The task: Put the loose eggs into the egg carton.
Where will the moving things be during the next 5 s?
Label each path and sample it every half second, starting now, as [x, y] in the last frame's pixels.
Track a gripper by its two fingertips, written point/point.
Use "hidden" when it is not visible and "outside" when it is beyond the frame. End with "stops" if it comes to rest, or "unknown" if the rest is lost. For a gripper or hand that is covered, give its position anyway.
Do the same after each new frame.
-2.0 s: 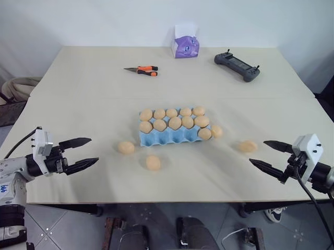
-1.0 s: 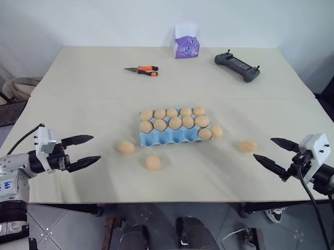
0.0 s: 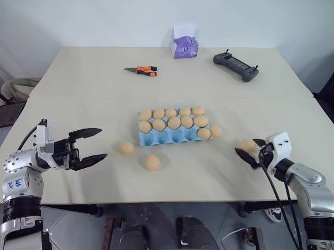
brown egg: [247, 146] [246, 142] [237, 119] [197, 124] [190, 135] stops
brown egg: [216, 131] [216, 131] [216, 131] hidden hidden hidden [216, 131] [217, 132] [218, 132] [218, 128] [220, 120]
left gripper: [102, 130]/[108, 154] [104, 132]/[110, 155] [107, 133]/[113, 156] [109, 131]/[116, 154] [109, 129]/[116, 152] [109, 128]/[116, 150] [108, 125]/[116, 148] stops
right gripper: [253, 139]/[234, 148] [251, 136]/[233, 141] [242, 114]/[224, 117] [201, 117]/[186, 124] [192, 119]/[175, 133] [222, 121]/[204, 135] [249, 128]/[231, 142] [248, 129]/[230, 139] [231, 121]/[215, 129] [227, 120]/[211, 127] [227, 116]/[213, 122]

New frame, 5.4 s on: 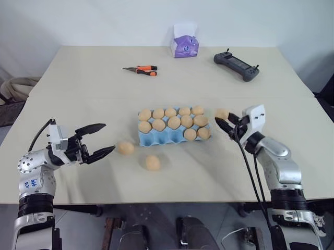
brown egg: [222, 115] [190, 124] [178, 133] [177, 136] [177, 136] [177, 137] [179, 137] stops
brown egg: [153, 162] [153, 162] [153, 162] [153, 162] [153, 162] [153, 163] [156, 164] [156, 164] [156, 164] [157, 161] [160, 152]
left gripper: [106, 124]/[116, 146] [106, 126]/[115, 148] [104, 127]/[114, 149] [103, 124]/[114, 147] [100, 130]/[117, 151] [99, 145]/[119, 162] [132, 149]/[154, 168] [144, 154]/[162, 170] [146, 155]/[163, 170] [152, 153]/[166, 165] [156, 142]/[171, 155]
right gripper: [227, 113]/[214, 117] [195, 122]/[184, 129] [181, 125]/[169, 138] [194, 113]/[181, 132] [219, 126]/[209, 148] [236, 142]/[229, 163] [245, 142]/[236, 160] [242, 136]/[232, 154] stops

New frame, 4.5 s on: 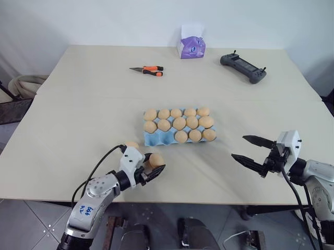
brown egg: [157, 161] [160, 152] [163, 143] [166, 136] stops
brown egg: [131, 147] hidden hidden hidden [131, 147] [131, 147] [131, 147] [131, 147] [137, 144] [144, 141] [150, 139]
left gripper: [152, 153]/[166, 165] [156, 142]/[171, 155] [161, 130]/[176, 145] [163, 121]/[179, 137] [127, 132]/[144, 150] [94, 146]/[114, 160] [106, 141]/[125, 153] [121, 137]/[138, 148] [131, 131]/[147, 143] [140, 124]/[155, 138] [147, 119]/[162, 134]
right gripper: [242, 136]/[231, 154] [243, 138]/[231, 155] [244, 139]/[232, 156] [244, 139]/[232, 156] [244, 137]/[231, 154] [242, 141]/[232, 160] [244, 143]/[236, 161] [247, 144]/[238, 162] [248, 146]/[238, 164] [249, 149]/[238, 166] [249, 151]/[238, 168]

